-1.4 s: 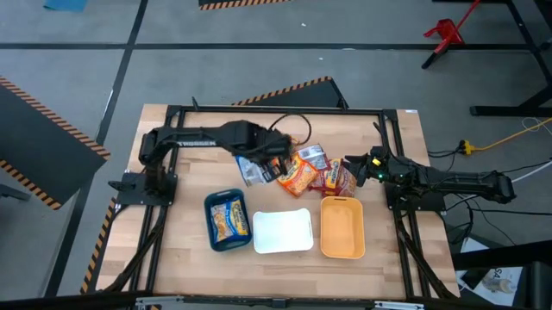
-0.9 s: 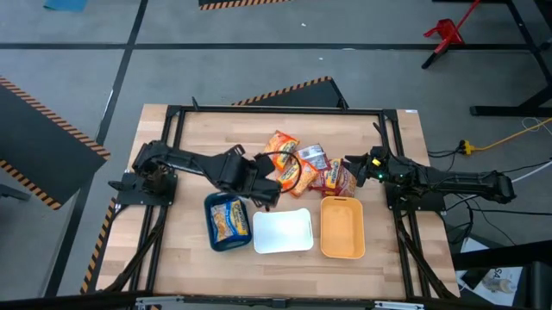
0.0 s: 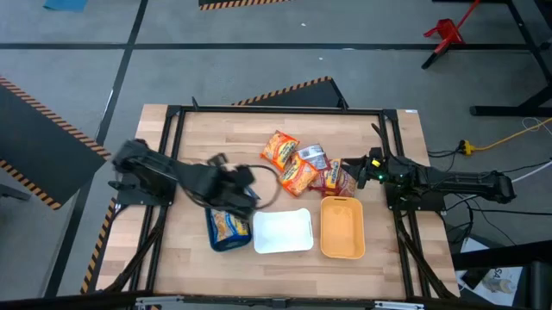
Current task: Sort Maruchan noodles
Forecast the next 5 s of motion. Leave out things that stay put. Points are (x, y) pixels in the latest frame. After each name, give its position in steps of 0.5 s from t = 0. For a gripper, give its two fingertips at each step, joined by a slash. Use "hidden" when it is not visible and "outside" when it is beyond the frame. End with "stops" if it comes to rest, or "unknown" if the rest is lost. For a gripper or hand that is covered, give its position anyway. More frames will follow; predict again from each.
blue ramen packet: (241, 197) (237, 202) (232, 206) (227, 211) (229, 218) (229, 226) (229, 231) (225, 233) stops
robot's left gripper: (239, 180)/(239, 180) (218, 172)/(218, 172) (220, 181)/(220, 181) (226, 190)/(226, 190) (238, 209)/(239, 209) (241, 228)/(241, 229) (236, 237)/(237, 239) (233, 245)/(236, 249) (233, 227)/(237, 231) (265, 176)/(270, 185) (295, 142)/(298, 150)

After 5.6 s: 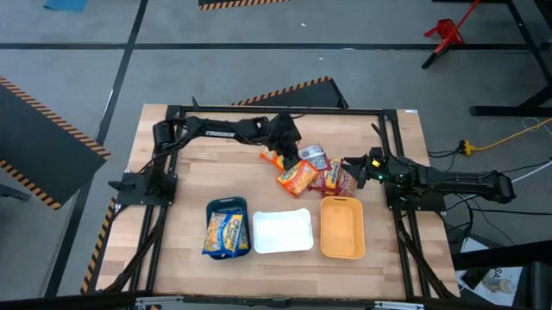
orange ramen packet: (298, 176) (293, 183) (288, 190) (286, 192) (285, 187) (280, 198) (275, 217) (273, 234) (272, 239) (274, 236) (277, 232)
robot's left gripper: (299, 153)/(302, 160) (297, 159)/(300, 166) (293, 172)/(296, 178) (290, 178)/(290, 178) (290, 170)/(290, 170) (286, 178)/(286, 178) (275, 212)/(275, 212) (277, 225)/(277, 225) (276, 237)/(276, 237) (285, 224)/(285, 226) (294, 219)/(294, 224)

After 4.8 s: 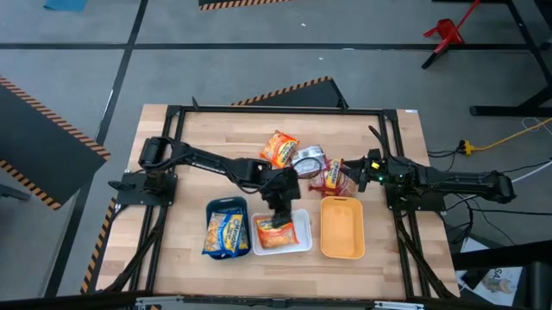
robot's left gripper: (292, 218)/(292, 223) (296, 206)/(297, 210) (299, 135)/(303, 141) (273, 116)/(279, 123) (263, 117)/(270, 124) (255, 126)/(264, 137) (262, 142)/(270, 155) (264, 149)/(271, 161) (266, 154)/(268, 158) (268, 159)/(268, 159) (269, 165)/(269, 165)

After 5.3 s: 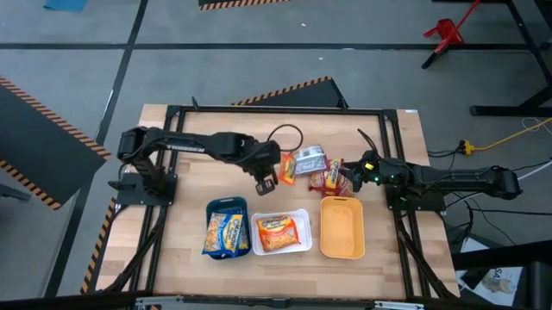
orange ramen packet: (285, 169) (285, 209) (282, 218) (280, 226) (279, 231) stops
robot's left gripper: (270, 173)/(270, 173) (270, 201)/(270, 201) (275, 220)/(275, 220) (272, 227)/(272, 227) (263, 221)/(261, 227) (261, 201)/(260, 208) (298, 144)/(299, 151) (305, 141)/(308, 153) (295, 150)/(298, 163) (295, 155)/(297, 165) (295, 158)/(296, 161)

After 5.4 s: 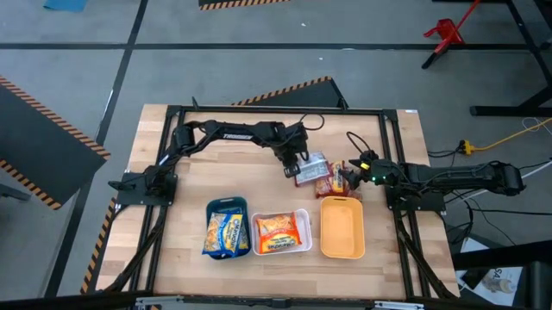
maroon and white ramen packet: (310, 169) (310, 170) (310, 170) (310, 170) (309, 171) (311, 184) (313, 188) (309, 184) (307, 182) stops
maroon ramen packet: (330, 179) (331, 179) (331, 179) (331, 179) (332, 180) (338, 184) stops
maroon ramen packet: (346, 183) (347, 183) (347, 183) (347, 183) (348, 184) (354, 186) stops
robot's left gripper: (296, 163)/(296, 163) (300, 157)/(300, 158) (304, 143)/(307, 151) (305, 147)/(309, 156) (308, 155)/(312, 163) (309, 174)/(312, 180) (310, 178)/(310, 179) (311, 173)/(311, 173) (314, 170)/(314, 170) (331, 176)/(331, 176) (320, 173)/(321, 173)

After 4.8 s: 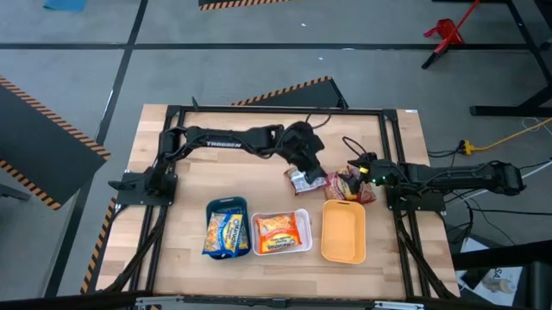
maroon and white ramen packet: (306, 179) (306, 179) (306, 179) (273, 174) stops
maroon ramen packet: (341, 185) (341, 185) (341, 185) (301, 189) stops
maroon ramen packet: (358, 187) (358, 187) (358, 187) (323, 189) (318, 189) stops
robot's left gripper: (327, 175)/(327, 175) (320, 173)/(321, 174) (320, 191)/(320, 192) (316, 198)/(316, 198) (291, 169)/(292, 171) (276, 146)/(279, 151) (262, 139)/(266, 145) (225, 141)/(233, 149) (244, 172)/(253, 182) (251, 175)/(258, 187) (252, 177)/(255, 181)
robot's right gripper: (338, 174)/(347, 163) (352, 162)/(365, 154) (367, 180)/(377, 175) (328, 181)/(335, 176) (322, 173)/(329, 166) (315, 173)/(324, 163) (315, 170)/(326, 158) (315, 166)/(327, 155) stops

